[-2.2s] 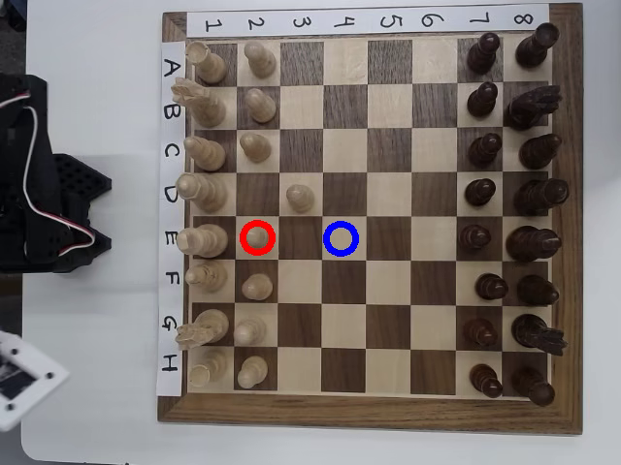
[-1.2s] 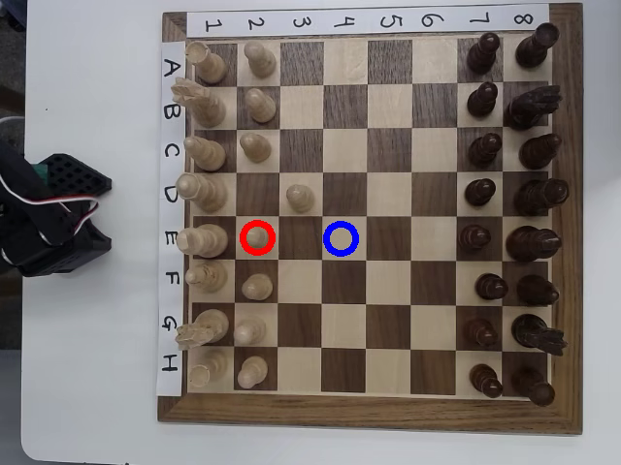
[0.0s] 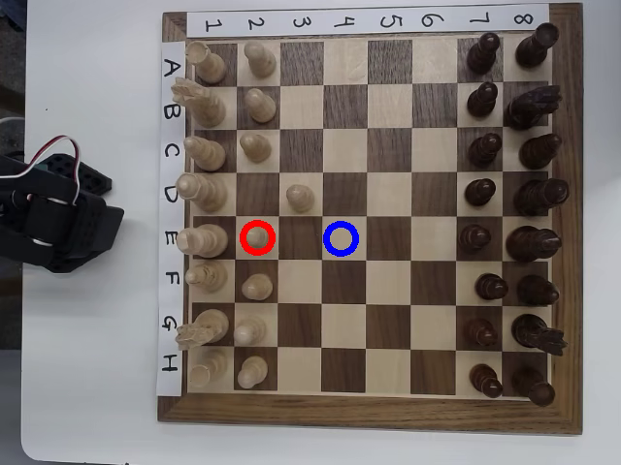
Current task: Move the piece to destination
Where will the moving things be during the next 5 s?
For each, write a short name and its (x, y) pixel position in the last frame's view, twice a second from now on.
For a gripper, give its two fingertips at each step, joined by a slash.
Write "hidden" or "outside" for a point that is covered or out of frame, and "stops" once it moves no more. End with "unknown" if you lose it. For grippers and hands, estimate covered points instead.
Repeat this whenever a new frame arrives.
gripper: (53, 300)/(53, 300) (205, 264)/(205, 264) (256, 259)/(256, 259) (255, 243)/(255, 243) (244, 239)/(242, 246) (241, 225)/(233, 248) (254, 227)/(242, 263) (260, 229)/(247, 266) (254, 214)/(245, 249) (245, 207)/(237, 239) (261, 208)/(255, 236)

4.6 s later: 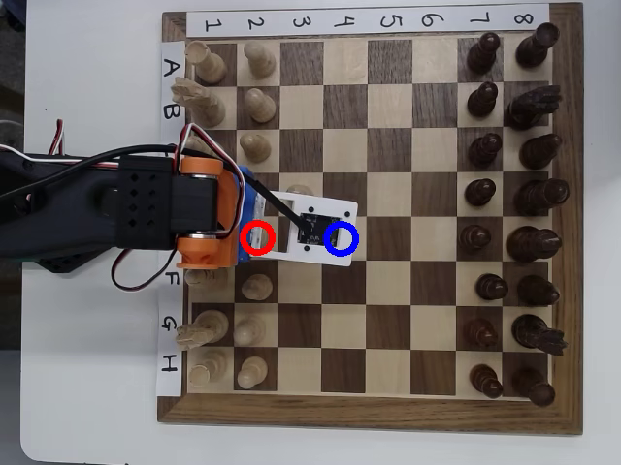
gripper: (245, 208)/(237, 238) (263, 208)/(257, 236) (263, 217)/(256, 243) (267, 222)/(259, 248) (267, 222)/(259, 248) (267, 223)/(259, 249) (265, 223)/(260, 240) (264, 224)/(261, 232) (259, 225)/(256, 233) (262, 225)/(259, 233) (272, 228)/(269, 237)

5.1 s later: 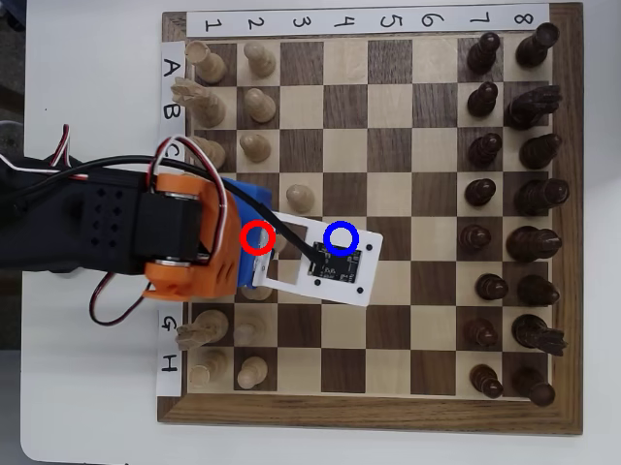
light wooden pawn: (272, 241) (295, 243) (317, 247) hidden hidden hidden hidden hidden hidden hidden hidden
gripper: (275, 228)/(272, 237) (298, 231)/(295, 240) (322, 234)/(319, 243) (344, 225)/(341, 234) (353, 225)/(350, 234) (351, 225)/(349, 234) (349, 225)/(346, 234) (348, 226)/(345, 234) (349, 225)/(342, 248) (350, 216)/(339, 258) (350, 205)/(339, 253)

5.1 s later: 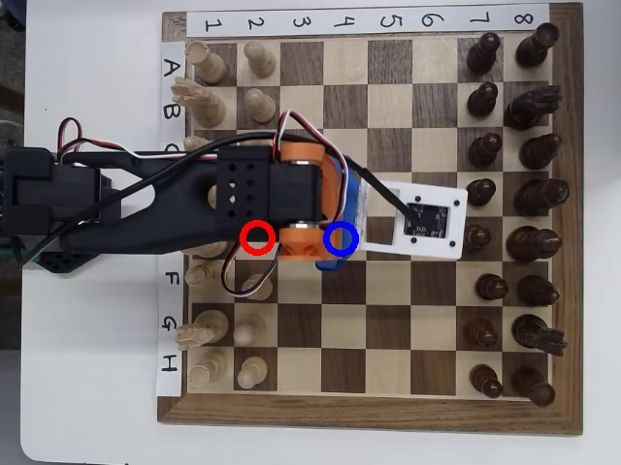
gripper: (349, 202)/(339, 248) (336, 185)/(334, 203) (301, 195)/(301, 196) (222, 359)/(222, 359) outside outside (67, 429)/(67, 429) (86, 393)/(86, 393) (89, 366)/(89, 366) stops

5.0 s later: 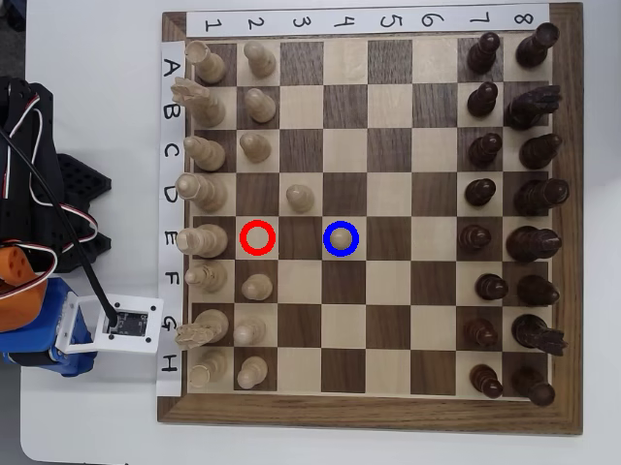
gripper: (90, 363)/(90, 363) (90, 363)/(90, 363) (78, 364)/(78, 364) (70, 364)/(70, 364) stops

